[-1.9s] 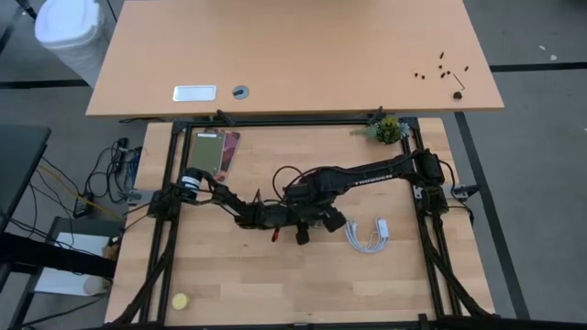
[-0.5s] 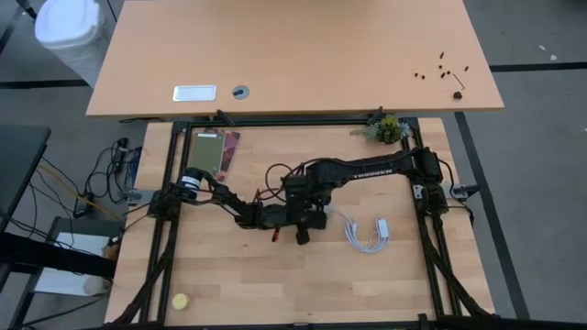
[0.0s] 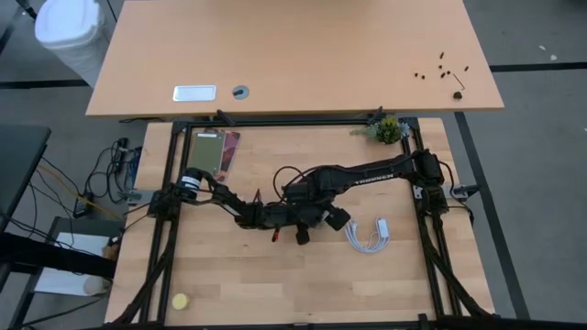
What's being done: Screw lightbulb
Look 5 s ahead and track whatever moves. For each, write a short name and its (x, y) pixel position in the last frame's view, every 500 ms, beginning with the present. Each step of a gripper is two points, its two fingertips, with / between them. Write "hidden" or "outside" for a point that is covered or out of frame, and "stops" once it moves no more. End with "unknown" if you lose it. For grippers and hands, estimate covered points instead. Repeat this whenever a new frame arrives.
robot's right gripper: (326, 219)/(311, 205) (325, 213)/(310, 201) (327, 216)/(313, 204) (323, 217)/(312, 204) (318, 217)/(315, 201) (311, 214)/(321, 203) (312, 220)/(319, 203) (321, 221)/(312, 204) (327, 215)/(314, 202) (326, 215)/(314, 203) (320, 217)/(314, 201)

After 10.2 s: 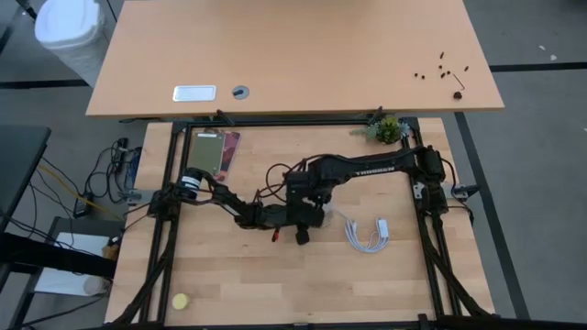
robot's right gripper: (313, 215)/(318, 198) (321, 216)/(312, 200) (327, 214)/(314, 202) (323, 216)/(318, 201) (315, 216)/(324, 202) (312, 210)/(321, 191) (321, 217)/(331, 196) (334, 230)/(347, 212) (346, 231)/(359, 215) (333, 229)/(344, 211) (325, 224)/(333, 206)

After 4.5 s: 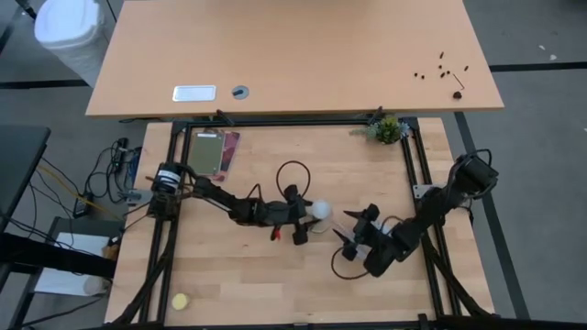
robot's right gripper: (333, 229)/(344, 211) (325, 224)/(333, 206) (321, 222)/(328, 205) (320, 224)/(326, 206) (327, 223)/(333, 205) (329, 220)/(336, 202) (328, 219)/(335, 201) (329, 213)/(337, 195) (323, 213)/(330, 195) (327, 219)/(335, 200) (316, 222)/(326, 204)

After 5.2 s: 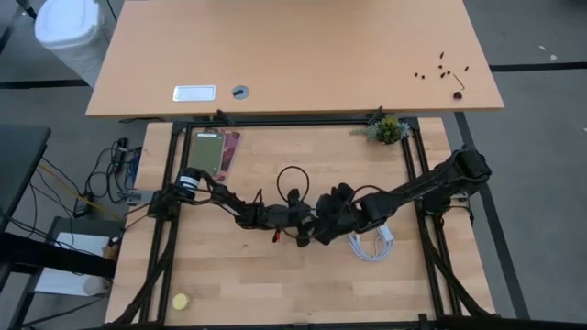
robot's right gripper: (312, 219)/(322, 201) (310, 215)/(322, 198) (309, 212)/(320, 194) (308, 211)/(315, 198) (309, 219)/(313, 204) (320, 223)/(320, 207) (331, 222)/(334, 203) (323, 220)/(334, 205) (313, 214)/(327, 202) stops

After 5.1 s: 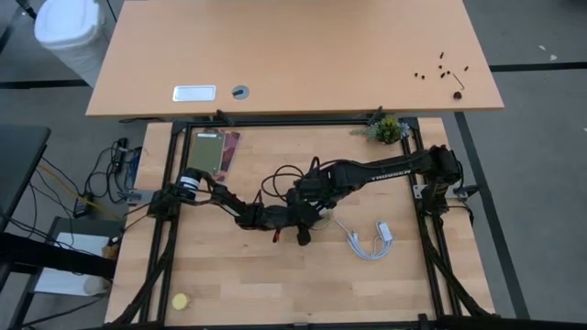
robot's right gripper: (311, 212)/(329, 198) (309, 213)/(326, 200) (309, 217)/(322, 200) (311, 214)/(321, 203) (315, 218)/(319, 203) (324, 210)/(312, 198) (320, 219)/(312, 200) (314, 218)/(326, 199) (309, 210)/(327, 197) (310, 209)/(323, 200) (313, 215)/(322, 202)

